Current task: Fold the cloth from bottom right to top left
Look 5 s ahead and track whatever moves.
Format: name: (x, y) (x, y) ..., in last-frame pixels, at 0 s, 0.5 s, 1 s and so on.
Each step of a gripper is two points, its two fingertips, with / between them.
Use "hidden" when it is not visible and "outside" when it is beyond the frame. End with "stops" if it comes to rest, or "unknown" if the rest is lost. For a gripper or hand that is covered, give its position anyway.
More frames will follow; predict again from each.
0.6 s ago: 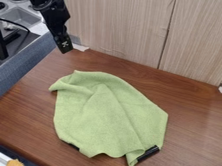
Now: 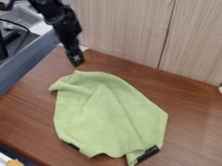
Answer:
green cloth with black tape: (108, 115) (108, 115) (108, 115) (108, 115) (108, 115) (108, 114) (103, 107) (98, 98) (91, 94) (84, 95) (84, 95)
black robot gripper: (78, 65)/(73, 59) (100, 96)/(94, 90) (121, 128)/(115, 121) (142, 160)/(136, 152) (143, 165)/(141, 158) (140, 159)/(140, 153) (134, 130)/(132, 124) (115, 97)/(113, 93) (99, 80)/(97, 77) (89, 86)/(85, 84) (88, 83)/(83, 80)

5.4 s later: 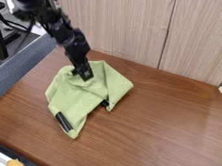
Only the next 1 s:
black robot gripper: (88, 79)/(81, 72) (88, 63)/(81, 57) (88, 58)/(81, 50)

